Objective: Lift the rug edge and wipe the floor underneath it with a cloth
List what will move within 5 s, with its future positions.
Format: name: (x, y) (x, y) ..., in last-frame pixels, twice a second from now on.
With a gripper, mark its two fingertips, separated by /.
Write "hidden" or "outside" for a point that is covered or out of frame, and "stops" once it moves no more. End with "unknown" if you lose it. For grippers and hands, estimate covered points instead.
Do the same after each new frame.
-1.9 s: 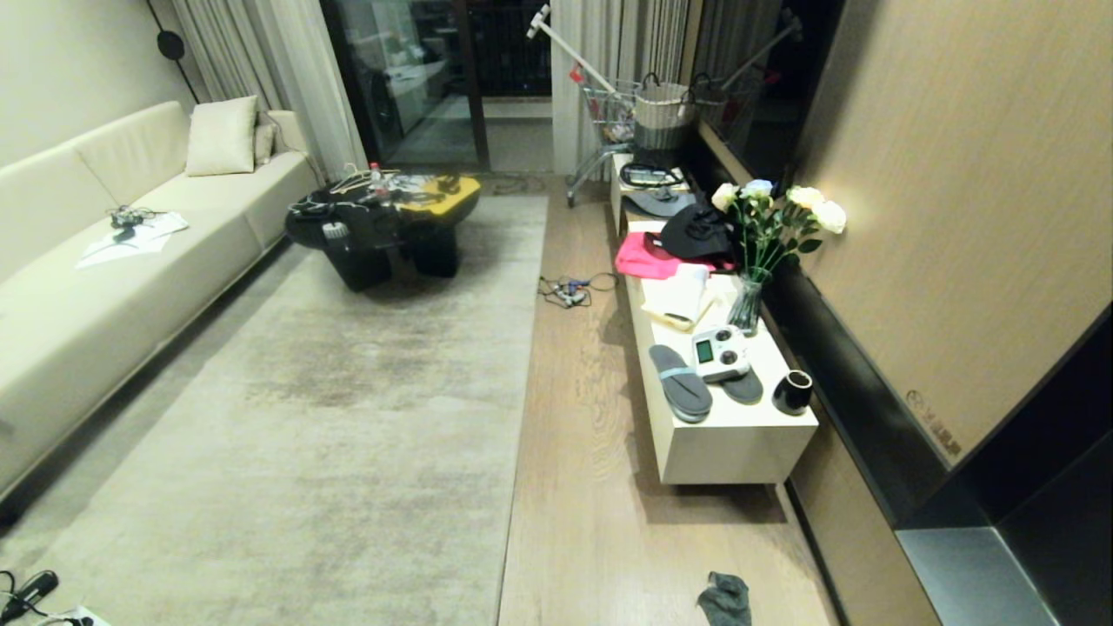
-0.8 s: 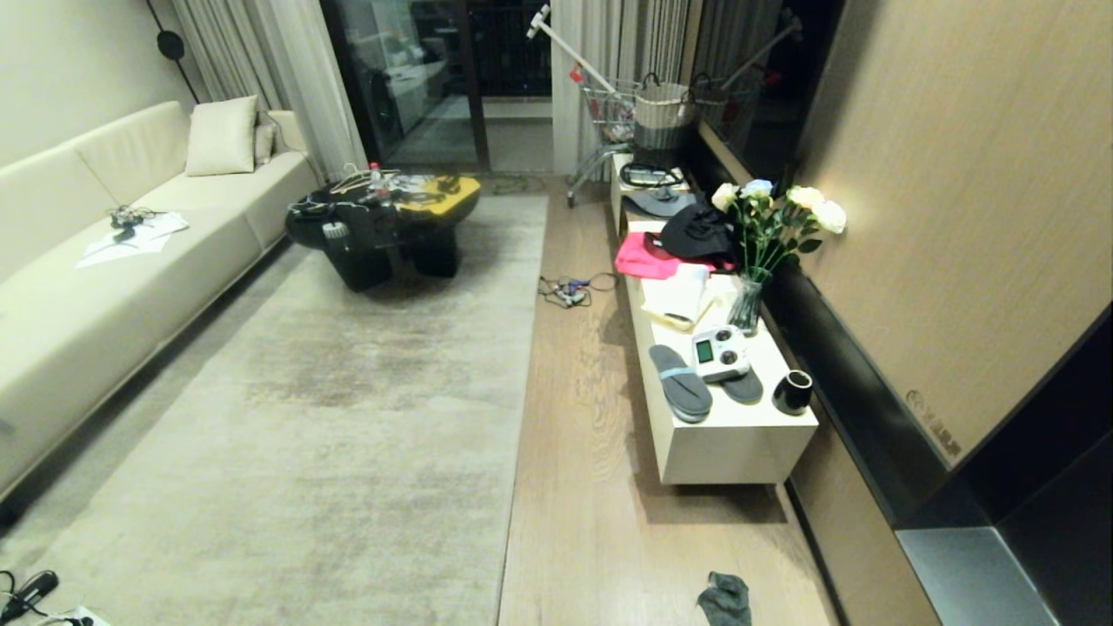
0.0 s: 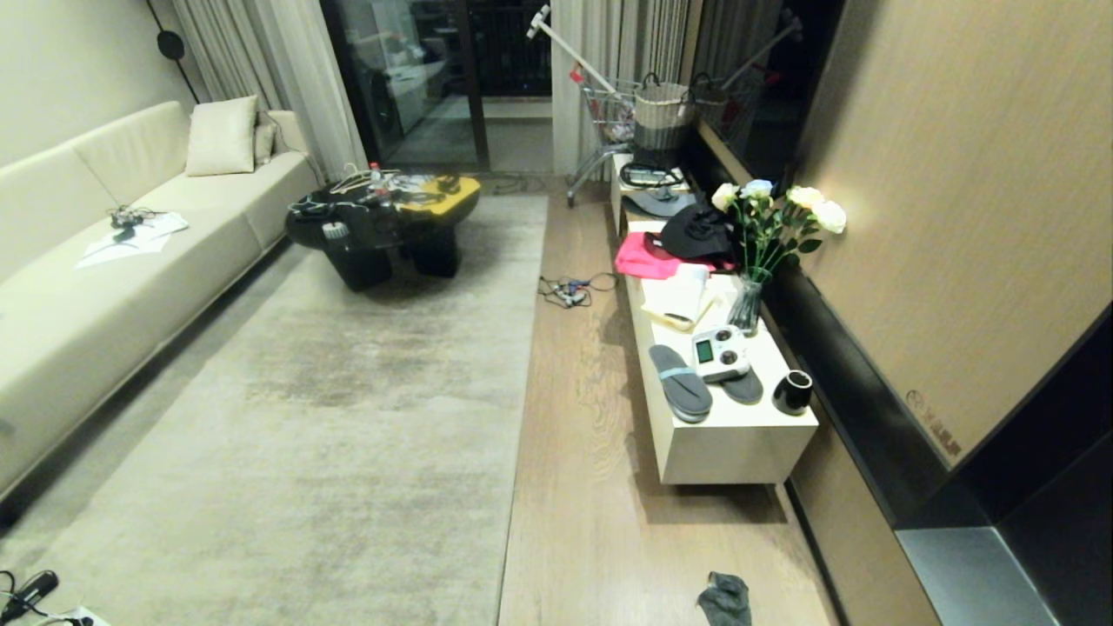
dark gray cloth: (725, 603) (725, 603) (725, 603) (726, 603) (730, 599) (736, 592) (742, 584) (748, 576) (757, 563) (761, 557) (763, 555)
light gray rug: (313, 435) (313, 435) (313, 435) (313, 435) (308, 433) (303, 429) (297, 424) (292, 419) (285, 411) stops

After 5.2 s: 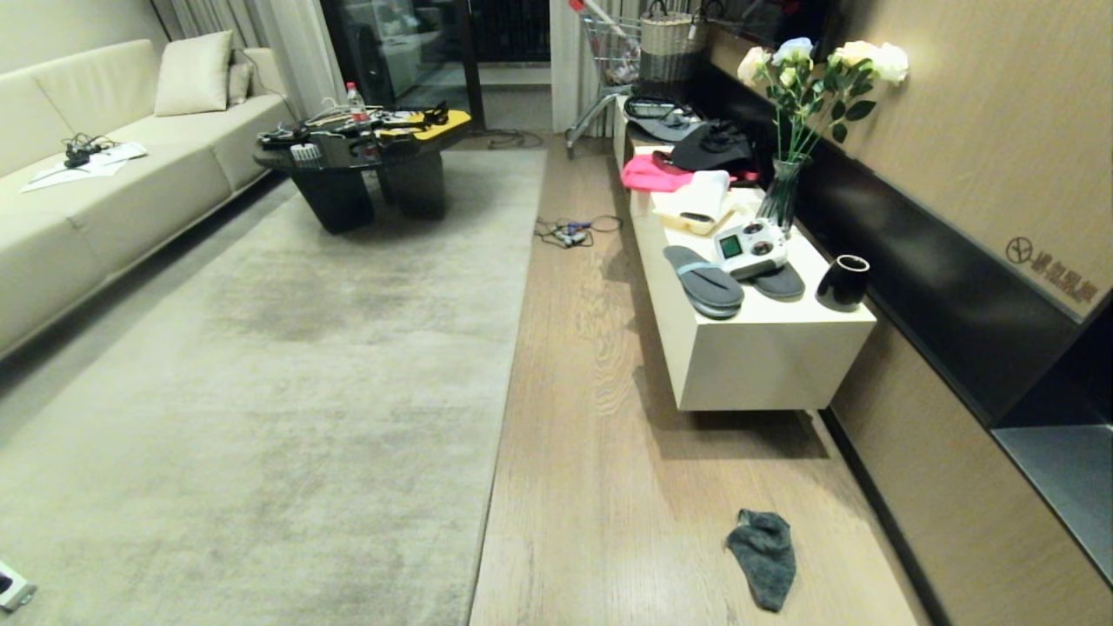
dark gray cloth: (763, 555) (763, 555) (765, 536) (767, 515) (769, 494) (775, 470) (781, 446) (790, 423) (802, 401) (817, 380) (835, 358)
light gray rug: (280, 405) (280, 405) (273, 388) (266, 369) (258, 351) (253, 335) (248, 319) (242, 299) (236, 282) (229, 273) (223, 267)

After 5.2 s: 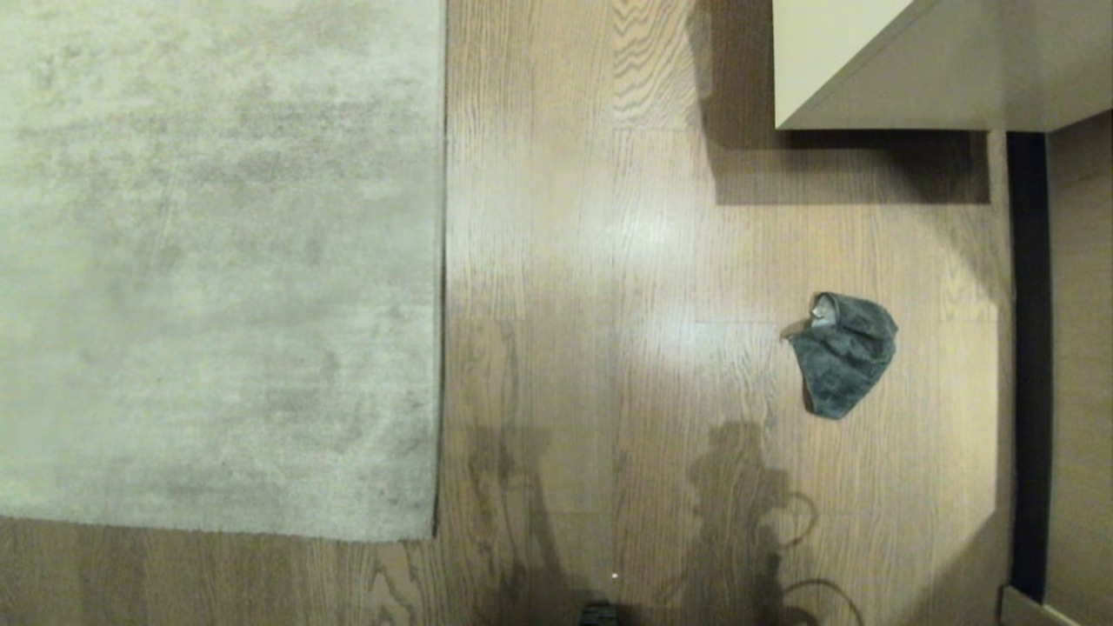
dark gray cloth: (842, 349) (869, 329) (901, 308) (912, 303) stops
light gray rug: (221, 264) (214, 259) (207, 254) stops
robot's right gripper: outside outside outside outside outside outside outside outside outside (998, 383)/(1072, 371) (955, 355)/(1046, 348)

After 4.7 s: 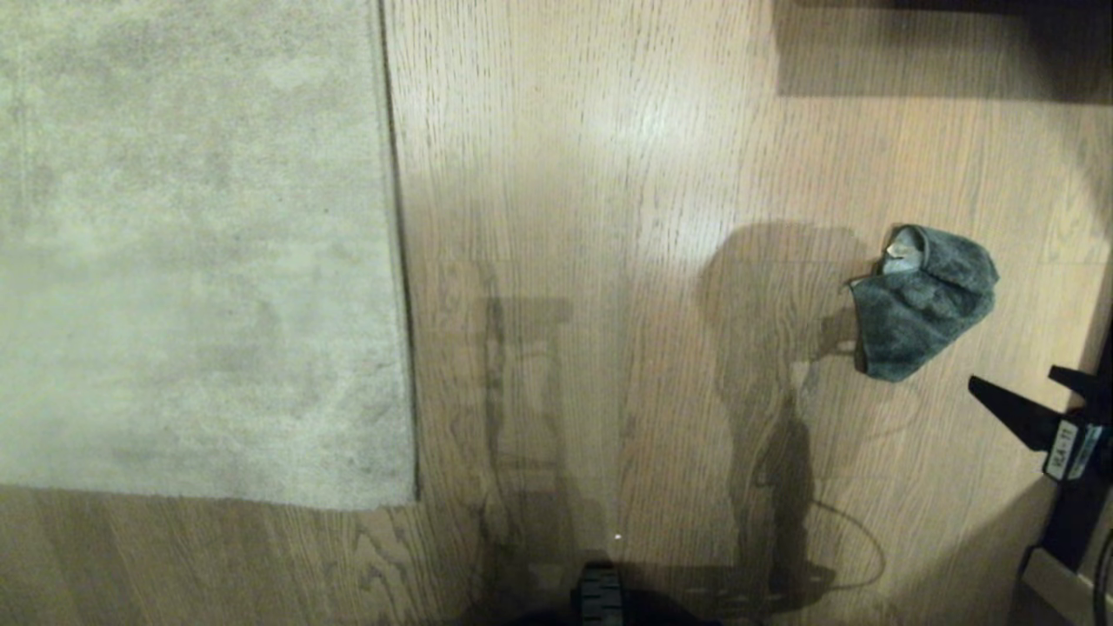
dark gray cloth: (920, 299) (920, 299) (920, 299) (920, 299) (919, 299) (914, 297) (912, 297) (924, 297) (949, 307) (985, 325) (1016, 371)
robot's right gripper: (978, 373)/(1063, 364) (939, 322)/(1030, 316) (911, 307)/(997, 301) (893, 306)/(976, 299) (893, 297)/(975, 289) (916, 296)/(950, 293) (933, 293)/(937, 293) (951, 290)/(955, 289) (980, 316)/(984, 315) (1022, 339)/(1027, 338) (1065, 384)/(1070, 383)

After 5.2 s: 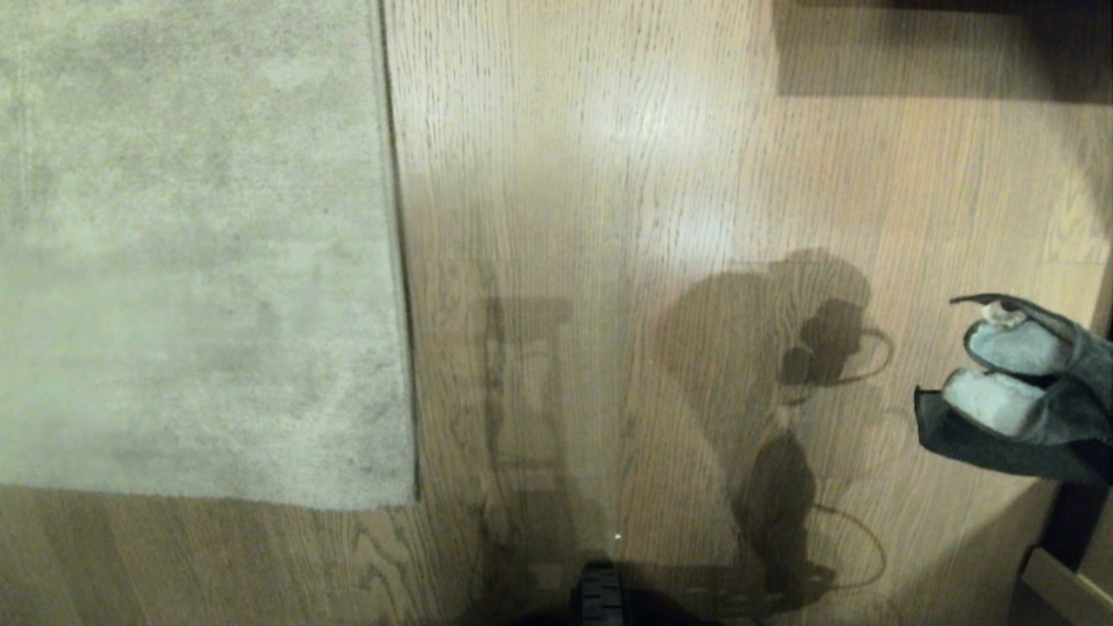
dark gray cloth: (1028, 395) (1055, 488) (1064, 562) (1071, 572) stops
robot's left gripper: outside outside outside outside outside outside outside outside outside outside (267, 584)/(270, 585)
robot's right gripper: (1081, 416)/(1086, 414) outside outside outside stops

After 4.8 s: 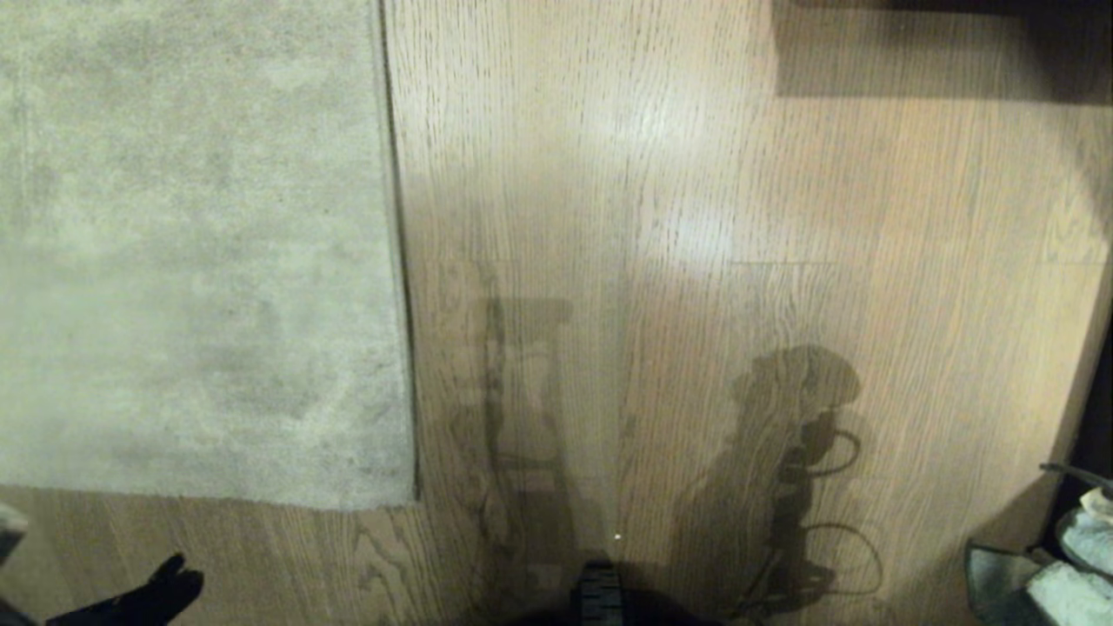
robot's left gripper: (212, 602)/(215, 604) (335, 560)/(337, 561) (373, 489)/(419, 508) (340, 480)/(409, 511) (330, 447)/(403, 480) (329, 433)/(400, 465) (342, 421)/(413, 447) (344, 417)/(412, 444) (317, 422)/(387, 451) (282, 435)/(357, 464) (310, 396)/(386, 421)

